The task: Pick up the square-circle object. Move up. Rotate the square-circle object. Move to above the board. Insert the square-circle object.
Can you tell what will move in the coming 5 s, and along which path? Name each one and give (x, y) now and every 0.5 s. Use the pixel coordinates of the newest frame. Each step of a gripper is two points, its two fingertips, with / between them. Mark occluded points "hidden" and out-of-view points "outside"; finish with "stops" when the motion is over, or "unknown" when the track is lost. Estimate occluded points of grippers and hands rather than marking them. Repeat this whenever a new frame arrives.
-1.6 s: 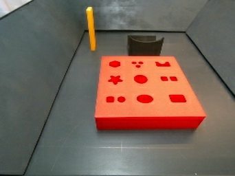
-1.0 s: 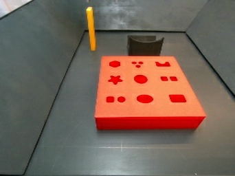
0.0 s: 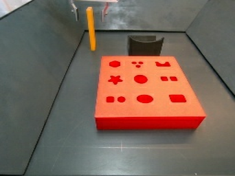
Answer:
yellow two-pronged square-circle peg: (91, 29) (90, 28) (89, 27) (89, 22) (95, 12) (101, 3) stops
gripper: (102, 22)/(80, 21) (97, 20)/(87, 20) (96, 21)/(86, 20) (95, 13)/(84, 13) (100, 1)/(88, 1) outside outside outside outside outside outside

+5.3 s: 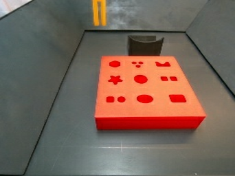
yellow two-pronged square-circle peg: (99, 3) (100, 16) (101, 28) (100, 31) (100, 31) (100, 31) (100, 31) (100, 31) (100, 31) (100, 31) (100, 26)
gripper: outside (102, 9)/(103, 6) (103, 23)/(103, 20) (104, 24)/(105, 16) (102, 5)/outside (106, 5)/outside (110, 5)/(95, 0) (113, 4)/(92, 1) (115, 3)/(90, 2) (114, 6)/(89, 5) (114, 21)/(91, 21)

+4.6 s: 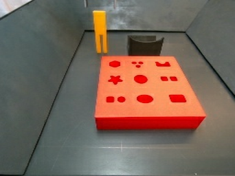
yellow two-pronged square-circle peg: (100, 31) (100, 25) (100, 19) (99, 15) hidden hidden hidden hidden (111, 2) (120, 8) (131, 33)
gripper: (114, 8)/(89, 8) (114, 24)/(91, 23) (107, 17)/(96, 17) outside outside outside outside outside outside outside (145, 23)/(123, 23)

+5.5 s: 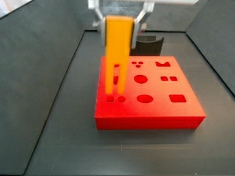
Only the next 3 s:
yellow two-pronged square-circle peg: (117, 53) (114, 64) (114, 64) (116, 64) (118, 65) (116, 72) (114, 81)
gripper: (130, 47)/(108, 47) (126, 58)/(106, 57) (126, 58)/(106, 57) (129, 57)/(109, 57) (135, 58)/(114, 58) (122, 59)/(101, 59) (125, 72)/(106, 72)

